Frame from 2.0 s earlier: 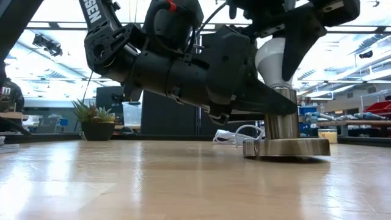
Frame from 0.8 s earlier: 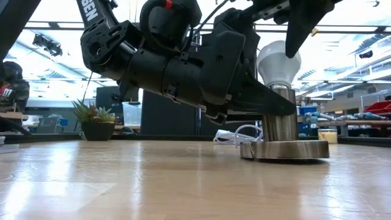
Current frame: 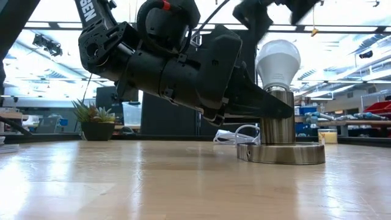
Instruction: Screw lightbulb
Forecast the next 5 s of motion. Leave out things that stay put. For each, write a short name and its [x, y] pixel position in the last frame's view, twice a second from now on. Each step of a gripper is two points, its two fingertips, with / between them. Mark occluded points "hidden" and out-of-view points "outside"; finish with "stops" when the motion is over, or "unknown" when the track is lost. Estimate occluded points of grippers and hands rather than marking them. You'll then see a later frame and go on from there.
white light bulb: [278, 66] [278, 65] [281, 65] [279, 65] [278, 65] [273, 55] [280, 39] [291, 21] [302, 3] [299, 4] [300, 13]
brushed metal lamp socket base: [280, 134] [280, 134] [280, 134] [280, 134] [280, 134] [280, 133] [292, 115] [308, 94] [323, 72] [318, 73] [305, 90]
white coiled power cord: [255, 136] [255, 136] [255, 136] [255, 136] [255, 136] [255, 136] [260, 137] [266, 137] [272, 138] stops
robot's left gripper: [277, 127]/[286, 124] [277, 128]/[286, 124] [277, 128]/[286, 124] [277, 127]/[286, 124] [277, 127]/[286, 123] [277, 127]/[287, 122] [284, 115]/[295, 105] [311, 90]/[316, 71] [319, 60]/[314, 34] [317, 60]/[312, 34] [315, 76]/[314, 54]
robot's right gripper: [292, 22]/[254, 41] [310, 68]/[270, 78] [298, 58]/[251, 70] [297, 74]/[251, 84] [289, 84]/[249, 92] [284, 73]/[252, 81] [289, 44]/[255, 55] [318, 29]/[271, 48] [328, 21]/[271, 33] outside/[266, 19] [323, 19]/[270, 42]

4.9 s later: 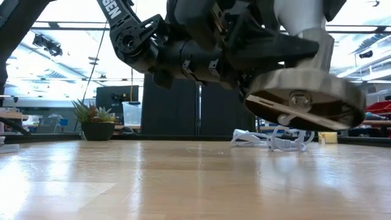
white light bulb: [300, 11] [302, 20] [306, 35] [306, 42] [304, 46] [299, 54] [293, 59] [287, 62] [291, 57] [291, 53] [289, 54]
brushed metal lamp socket base: [307, 87] [300, 101] [297, 119] [305, 127] [304, 127] [299, 128] [292, 128] [283, 128] [284, 127] stops
robot's left gripper: [316, 72]/[313, 48] [312, 86]/[313, 67] [309, 99]/[313, 84] [304, 111]/[313, 102] [302, 113]/[311, 104] [296, 114]/[308, 107] [288, 111]/[303, 104] [277, 108]/[295, 103] stops
robot's right gripper: [323, 20]/[269, 41] [312, 30]/[271, 53] [317, 50]/[274, 68] [320, 66]/[277, 79] [315, 67]/[276, 81] [295, 71]/[274, 85] [272, 79]/[274, 91] [258, 83]/[274, 95] [254, 75]/[271, 94] [253, 67]/[273, 89] [253, 49]/[267, 73]

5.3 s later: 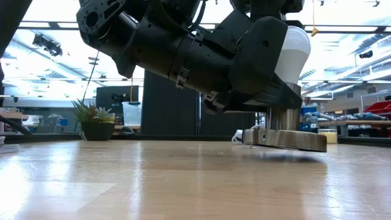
white light bulb: [289, 56] [288, 60] [289, 60] [291, 59] [297, 53] [302, 48] [306, 45] [312, 41] [315, 38] [310, 38] [297, 43]
brushed metal lamp socket base: [284, 124] [282, 129] [283, 129] [285, 129] [291, 130] [296, 131] [299, 131] [303, 131] [306, 131] [307, 129] [298, 127]
robot's left gripper: [279, 110]/[296, 105] [278, 112]/[295, 108] [278, 112]/[295, 108] [281, 112]/[298, 108] [289, 111]/[304, 108] [293, 111]/[308, 108] [296, 110]/[311, 106] [303, 109]/[316, 105] [303, 109]/[316, 105] [301, 110]/[316, 104] [292, 112]/[310, 104]
robot's right gripper: [252, 41]/[265, 68] [249, 19]/[260, 50] [313, 26]/[294, 51] [338, 40]/[286, 51] [322, 62]/[266, 64] [340, 58]/[271, 57] [342, 61]/[267, 53] [334, 63]/[268, 47] [339, 66]/[284, 58] [341, 58]/[280, 60] [329, 58]/[285, 72]

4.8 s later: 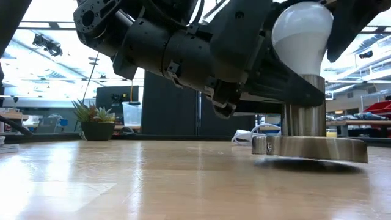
white light bulb: [303, 40] [287, 47] [269, 59] [270, 59] [272, 60] [277, 61] [283, 56] [285, 56] [282, 59] [281, 60] [284, 57]
brushed metal lamp socket base: [307, 128] [285, 125] [275, 120] [274, 122] [272, 126] [275, 133] [286, 135] [287, 135] [284, 135] [283, 135] [287, 135]
robot's left gripper: [298, 112]/[314, 103] [278, 107]/[297, 101] [266, 104]/[286, 98] [266, 104]/[286, 99] [265, 108]/[284, 104] [268, 113]/[287, 110] [279, 117]/[298, 114] [278, 120]/[296, 118] [276, 123]/[295, 119] stops
robot's right gripper: [338, 55]/[283, 67] [314, 57]/[288, 76] [282, 56]/[287, 79] [299, 46]/[304, 76] [350, 40]/[334, 61] [337, 88]/[326, 100] [311, 71]/[295, 85] [316, 78]/[285, 95] [334, 65]/[286, 86] [343, 87]/[303, 99] [326, 68]/[286, 88]

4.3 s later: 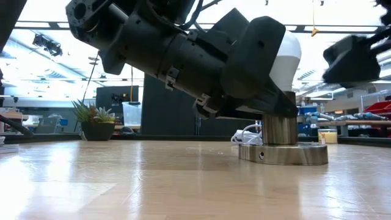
white light bulb: [279, 61] [283, 58] [287, 56] [290, 53] [286, 57] [285, 56] [292, 52] [281, 61] [286, 56] [291, 51] [290, 54]
brushed metal lamp socket base: [282, 135] [286, 135] [290, 135] [294, 136] [289, 135] [290, 135] [296, 136] [282, 135] [290, 136] [298, 136] [297, 136]
robot's left gripper: [273, 124]/[291, 120] [279, 125]/[297, 121] [269, 125]/[287, 123] [284, 126]/[301, 123] [274, 126]/[292, 123] [279, 128]/[297, 125] [284, 128]/[301, 124] [273, 129]/[290, 127] [285, 129]/[302, 125] [290, 130]/[306, 126] [286, 132]/[302, 127]
robot's right gripper: outside/[322, 80] [308, 70]/[276, 89] [381, 60]/[319, 88] [305, 80]/[275, 95] [359, 56]/[308, 84] [317, 90]/[289, 101] [314, 67]/[280, 83] outside/[328, 61] [314, 65]/[287, 81] [329, 52]/[281, 79] [369, 39]/[298, 77]

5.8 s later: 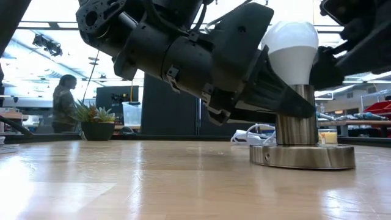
white light bulb: [291, 54] [294, 49] [291, 54] [291, 54] [290, 53] [289, 52] [288, 52] [288, 55] [288, 58] [287, 59] [281, 59]
brushed metal lamp socket base: [300, 135] [304, 135] [299, 136] [298, 136] [298, 135] [300, 132] [300, 130] [297, 132] [293, 134] stops
robot's left gripper: [289, 129]/[305, 123] [291, 128]/[307, 121] [287, 128]/[303, 123] [289, 128]/[305, 123] [289, 126]/[305, 121] [289, 127]/[305, 119] [289, 124]/[306, 115] [285, 126]/[302, 123] [283, 123]/[300, 118] [279, 122]/[297, 116] [279, 123]/[297, 118]
robot's right gripper: [336, 74]/[294, 91] [349, 53]/[292, 80] [386, 56]/[319, 82] [347, 59]/[303, 72] [330, 33]/[285, 53] [318, 45]/[268, 61] [315, 73]/[267, 82] [301, 72]/[273, 84] [288, 73]/[282, 85] [268, 77]/[289, 86] [275, 69]/[283, 82]

